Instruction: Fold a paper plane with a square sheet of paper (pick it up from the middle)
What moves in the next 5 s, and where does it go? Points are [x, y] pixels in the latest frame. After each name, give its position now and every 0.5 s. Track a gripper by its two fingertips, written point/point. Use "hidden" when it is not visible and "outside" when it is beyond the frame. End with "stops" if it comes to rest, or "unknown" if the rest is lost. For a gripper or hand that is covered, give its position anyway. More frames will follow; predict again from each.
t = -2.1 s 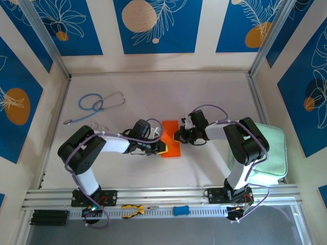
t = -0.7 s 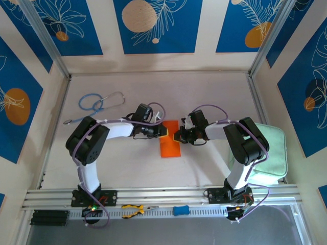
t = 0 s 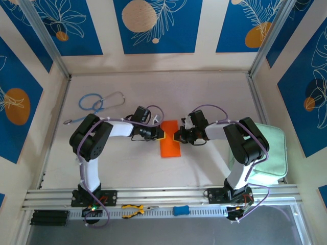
robot's left gripper: [164, 137]/[165, 137] [163, 132]/[164, 132] [164, 129]/[165, 129] [164, 129]/[165, 129] [162, 126]/[162, 126] [162, 125]/[162, 125] [160, 121]/[160, 121] [155, 119]/[157, 118] [164, 137]/[165, 137] [164, 152]/[165, 152] [158, 156]/[159, 156]

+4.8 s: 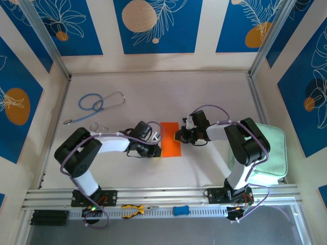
robot's left gripper: [160, 156]/[161, 156] [157, 144]/[158, 144] [167, 127]/[168, 127] [166, 128]/[168, 128] [166, 130]/[167, 130] [166, 130]/[167, 130] [168, 128]/[170, 128] [166, 118]/[171, 118] [167, 146]/[174, 153] [168, 152]/[176, 164] [170, 148]/[177, 160]
robot's right gripper: [175, 139]/[176, 139] [175, 139]/[176, 139] [183, 144]/[188, 147] [180, 144]/[185, 148] [177, 146]/[183, 150] [175, 144]/[180, 148] [176, 140]/[179, 143] [176, 139]/[177, 140] stops

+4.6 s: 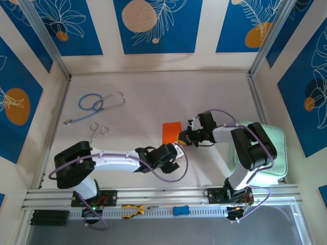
robot's left gripper: [168, 151]/[176, 163] [170, 148]/[176, 159] [172, 149]/[175, 155] [175, 152]/[175, 152] [176, 148]/[176, 148] [178, 147]/[179, 147] [178, 148]/[178, 148] [176, 149]/[177, 149] [176, 149]/[177, 149] [172, 147]/[173, 147] [168, 147]/[169, 148]
robot's right gripper: [177, 140]/[177, 140] [177, 140]/[177, 140] [177, 140]/[178, 141] [180, 137]/[182, 139] [189, 134]/[192, 136] [186, 148]/[187, 148] [184, 152]/[184, 152] [183, 151]/[183, 151] stops

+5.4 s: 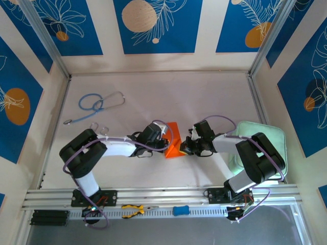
robot's right gripper: [180, 150]/[181, 150] [180, 150]/[180, 150] [180, 150]/[180, 150] [180, 150]/[180, 150] [180, 150]/[180, 150] [180, 150]/[181, 150] [174, 143]/[174, 143] [170, 143]/[170, 143] [172, 146]/[172, 146] [173, 138]/[173, 138] [175, 141]/[175, 141]

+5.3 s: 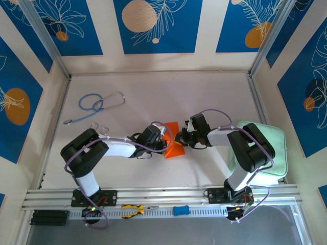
robot's left gripper: [165, 146]/[165, 146] [165, 146]/[165, 146] [165, 146]/[165, 146] [165, 146]/[165, 146] [165, 146]/[165, 146] [165, 146]/[165, 146] [165, 146]/[165, 146] [161, 142]/[166, 143] [174, 145]/[174, 145] [174, 151]/[175, 151] [172, 153]/[172, 154]

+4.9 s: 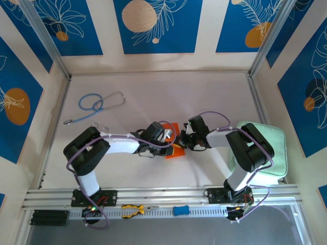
robot's right gripper: [174, 143]/[174, 143] [174, 143]/[175, 143] [174, 143]/[175, 143] [175, 143]/[175, 143] [175, 143]/[175, 143] [171, 139]/[171, 139] [177, 140]/[177, 140] [179, 133]/[180, 134] [176, 143]/[177, 143] stops

